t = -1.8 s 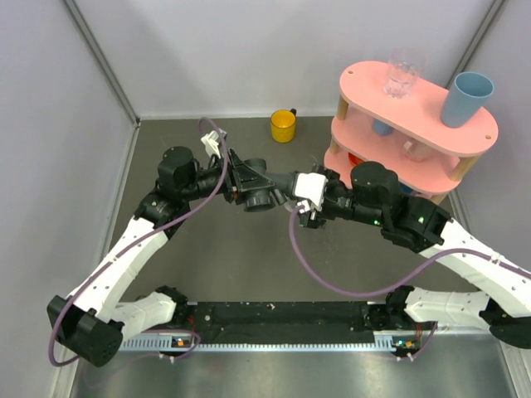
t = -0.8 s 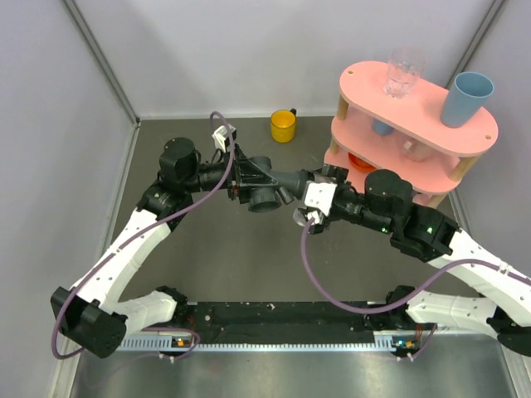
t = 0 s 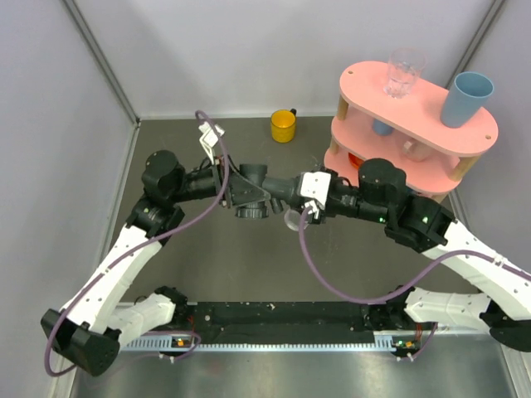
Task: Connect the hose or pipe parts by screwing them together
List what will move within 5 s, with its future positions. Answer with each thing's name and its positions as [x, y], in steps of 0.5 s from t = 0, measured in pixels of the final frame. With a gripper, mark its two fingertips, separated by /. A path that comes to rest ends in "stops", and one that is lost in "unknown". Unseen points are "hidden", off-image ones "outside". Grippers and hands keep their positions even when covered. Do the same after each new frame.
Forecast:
grey T-shaped pipe fitting: [268, 191] [276, 196] [284, 181] [291, 161] [292, 166] [291, 173] [284, 171] [279, 169] [279, 169] [281, 169] [286, 164]
clear plastic elbow pipe: [300, 210] [302, 223] [312, 205] hidden hidden hidden hidden hidden [313, 202] [309, 206] [315, 198]
robot's left gripper: [269, 191]/[270, 194] [266, 189]/[268, 210] [248, 171]/[259, 194] [260, 192]/[263, 176] [262, 183]/[258, 160] [264, 184]/[265, 163] [257, 192]/[264, 179] [258, 187]/[262, 182] [260, 182]/[263, 181] [260, 183]/[262, 182] [249, 186]/[261, 183]
robot's right gripper: [292, 204]/[297, 179] [293, 220]/[295, 197] [306, 203]/[312, 180] [317, 176]/[324, 153] [318, 177]/[322, 157] [317, 181]/[320, 161] [310, 181]/[312, 160] [305, 182]/[309, 160] [302, 190]/[310, 168] [300, 196]/[309, 175] [303, 195]/[311, 175]

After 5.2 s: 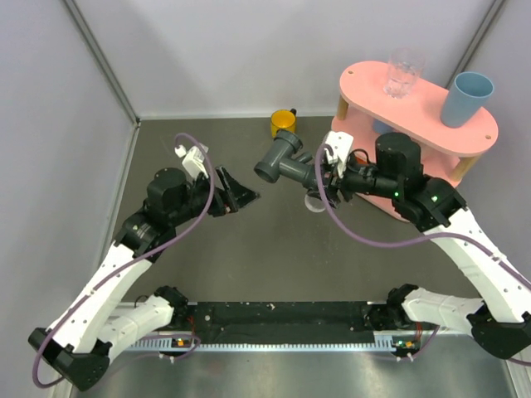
grey T-shaped pipe fitting: [289, 162] [295, 157] [289, 172] [281, 186] [281, 183] [283, 178] [285, 176] [285, 172] [285, 183] [285, 191] [283, 193]
clear plastic elbow pipe: [319, 194] [328, 182] [324, 196] [318, 208] [317, 204] [320, 200] [321, 200] [318, 201] [319, 212] [318, 221] [313, 225]
robot's left gripper: [243, 198]/[258, 194] [243, 177]/[251, 169] [255, 158]/[262, 149] [273, 156]/[274, 149] [277, 165]/[277, 164] [275, 187]/[275, 188] [273, 193]/[277, 193] [273, 195]/[276, 195] [276, 190]/[277, 190] [280, 179]/[281, 178] [279, 180]/[280, 180]
robot's right gripper: [309, 189]/[318, 168] [320, 182]/[327, 158] [312, 201]/[316, 175] [306, 207]/[309, 182] [308, 199]/[313, 176] [310, 191]/[317, 169] [309, 194]/[316, 171] [309, 192]/[316, 169] [310, 203]/[315, 179] [311, 217]/[314, 193] [308, 217]/[310, 194]

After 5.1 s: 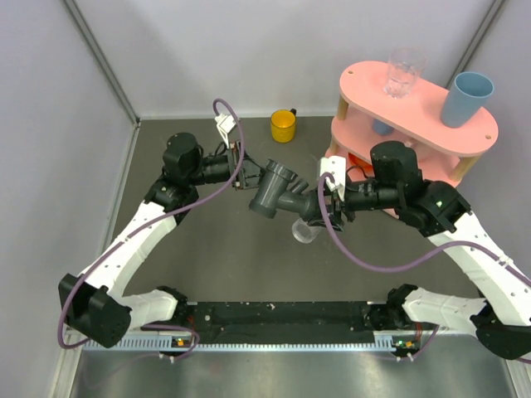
grey T-shaped pipe fitting: [283, 193] [283, 197] [284, 198] [288, 194] [287, 183] [290, 180] [295, 176] [294, 175] [290, 175] [286, 179] [282, 187]
clear plastic elbow pipe: [311, 226] [314, 226] [314, 225] [318, 215] [320, 208] [325, 205] [329, 194] [330, 189] [326, 190] [321, 199] [316, 214]
robot's left gripper: [278, 180]/[280, 180] [281, 178]/[282, 176] [284, 172]/[285, 172] [286, 182]/[285, 182] [285, 199]/[285, 200] [284, 201]/[285, 202] [273, 181]/[278, 177] [265, 173]/[271, 162] [275, 179]/[281, 166] [281, 173]/[283, 165] [276, 180]/[276, 189]
robot's right gripper: [308, 219]/[310, 196] [310, 222]/[311, 199] [310, 221]/[312, 198] [312, 211]/[317, 189] [311, 202]/[318, 182] [311, 198]/[319, 177] [319, 194]/[326, 171] [320, 191]/[326, 167] [317, 191]/[323, 167] [313, 190]/[319, 166] [306, 206]/[309, 186]

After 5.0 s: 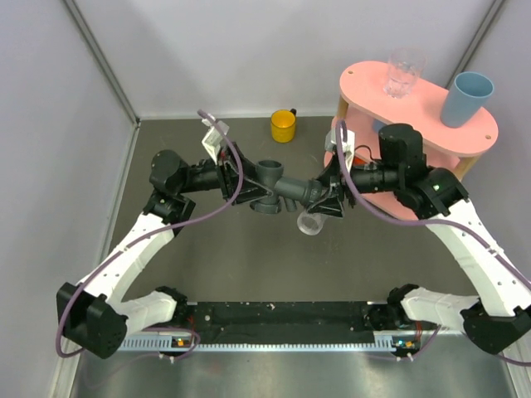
grey T-shaped pipe fitting: [282, 188] [280, 183] [276, 169] [270, 161] [272, 160] [275, 172] [273, 174] [268, 160] [272, 168] [275, 172] [275, 173]
clear plastic elbow pipe: [315, 216] [310, 213] [304, 203] [305, 186] [305, 189] [306, 201] [310, 194] [312, 171] [316, 173] [318, 177] [313, 190]
robot's left gripper: [275, 181]/[275, 191] [277, 173]/[277, 182] [266, 163]/[268, 159] [261, 159]/[262, 149] [261, 158]/[261, 147] [265, 169]/[268, 180] [266, 166]/[269, 177] [257, 160]/[259, 156] [265, 172]/[266, 160] [267, 177]/[269, 163] [268, 170]/[270, 163]
robot's right gripper: [306, 208]/[308, 188] [311, 208]/[316, 182] [315, 198]/[329, 158] [294, 194]/[308, 156] [295, 174]/[301, 158] [298, 196]/[301, 177] [309, 194]/[319, 163] [308, 193]/[323, 152] [304, 181]/[316, 141] [299, 188]/[304, 154] [299, 182]/[305, 155]

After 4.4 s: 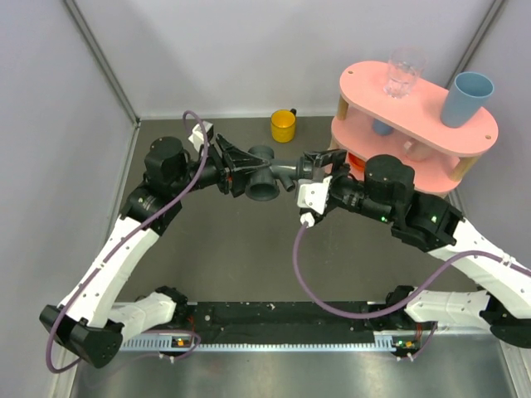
grey T-shaped pipe fitting: [275, 172] [275, 173] [275, 174] [275, 174] [264, 164] [270, 176] [271, 178] [272, 180] [273, 181] [270, 171] [270, 163]
clear plastic elbow pipe: [319, 175] [314, 189] [310, 200] [311, 200] [307, 171] [313, 178] [312, 185] [309, 198] [306, 211] [309, 196] [314, 179]
robot's left gripper: [266, 176]/[269, 162] [269, 173]/[271, 163] [264, 167]/[266, 180] [262, 165]/[266, 177] [254, 168]/[257, 158] [260, 180]/[262, 166] [261, 183]/[264, 169] [262, 172]/[265, 167] [262, 171]/[263, 188] [259, 164]/[260, 166] [260, 166]/[262, 153]
robot's right gripper: [299, 189]/[304, 154] [300, 183]/[305, 157] [294, 192]/[300, 167] [301, 195]/[312, 159] [299, 188]/[315, 145] [291, 187]/[299, 150] [297, 196]/[301, 162] [296, 186]/[302, 163] [297, 199]/[299, 179] [315, 190]/[330, 154] [297, 187]/[311, 144]

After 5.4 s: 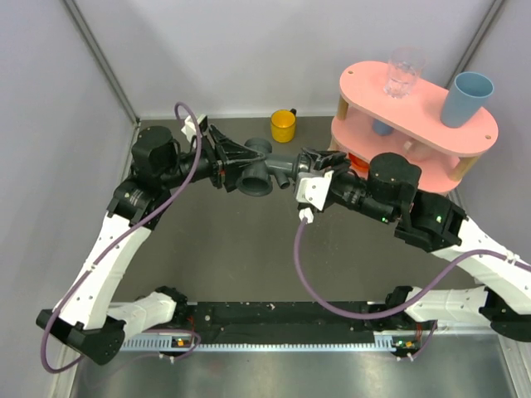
grey T-shaped pipe fitting: [270, 167] [268, 166] [266, 170] [261, 159] [263, 164] [265, 172] [264, 183] [263, 180] [256, 172] [247, 170] [246, 170]
clear plastic elbow pipe: hidden [309, 188] [308, 193] [307, 170] [311, 165] [310, 181] [305, 202] [294, 208] [284, 204] stops
robot's left gripper: [262, 170]/[264, 156] [256, 162]/[259, 170] [258, 166]/[261, 178] [249, 158]/[251, 151] [255, 169]/[256, 155] [258, 167]/[259, 158] [251, 175]/[253, 188] [251, 175]/[253, 188] [241, 155]/[243, 151] [236, 168]/[238, 156] [236, 171]/[236, 158]
robot's right gripper: [296, 174]/[301, 153] [288, 184]/[295, 159] [293, 193]/[298, 171] [309, 183]/[326, 140] [284, 186]/[292, 146] [287, 179]/[293, 153] [283, 198]/[287, 174] [284, 198]/[291, 173] [306, 186]/[324, 140] [267, 201]/[279, 158] [270, 194]/[282, 158]

